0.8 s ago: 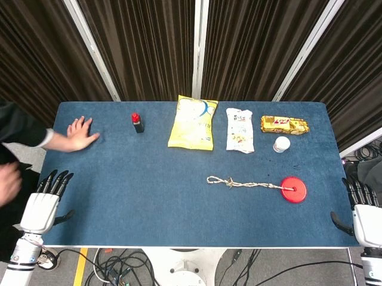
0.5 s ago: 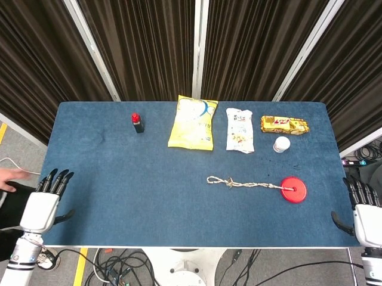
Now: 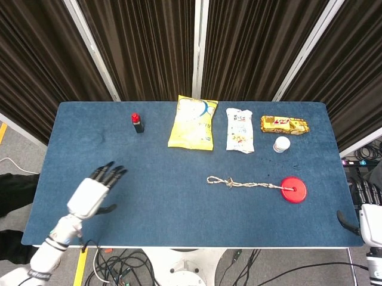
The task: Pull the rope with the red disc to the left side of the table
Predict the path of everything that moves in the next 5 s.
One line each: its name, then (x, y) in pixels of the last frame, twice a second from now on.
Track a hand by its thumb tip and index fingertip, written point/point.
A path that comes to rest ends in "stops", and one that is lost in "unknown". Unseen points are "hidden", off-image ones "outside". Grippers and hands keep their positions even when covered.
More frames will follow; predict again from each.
red disc: (294, 189) (294, 189) (294, 189) (294, 189) (294, 189) (294, 189) (294, 189) (294, 189) (288, 189) (228, 182) (154, 175)
knotted beige rope: (246, 184) (246, 184) (246, 184) (246, 184) (246, 184) (246, 184) (246, 184) (246, 185) (239, 184) (180, 173) (105, 166)
left robot hand: (116, 206)/(127, 170) (181, 209)/(205, 181) (202, 202)/(227, 176) (208, 194)/(229, 170) (211, 186)/(228, 166) (211, 182)/(226, 166) (211, 183)/(224, 170) (212, 184)/(217, 177) (202, 181)/(207, 174) (141, 168)/(145, 159) (65, 160)/(67, 152)
right robot hand: (338, 212)/(350, 178) (342, 213)/(356, 179) (347, 213)/(360, 180) (348, 214)/(361, 180) (349, 215)/(363, 181) (350, 215)/(364, 181) (350, 215)/(364, 181) (349, 215)/(364, 181) (347, 215)/(361, 181) (342, 215)/(354, 181) (337, 214)/(349, 181)

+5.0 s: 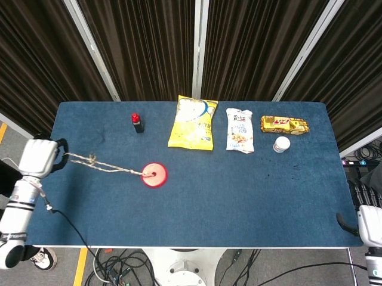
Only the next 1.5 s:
red disc: (154, 175) (140, 174) stops
knotted beige rope: (105, 166) (94, 163) (113, 163) (117, 171)
left robot hand: (65, 160)/(67, 152) (58, 152)/(60, 144) (102, 157)/(104, 150) (99, 174)/(104, 139)

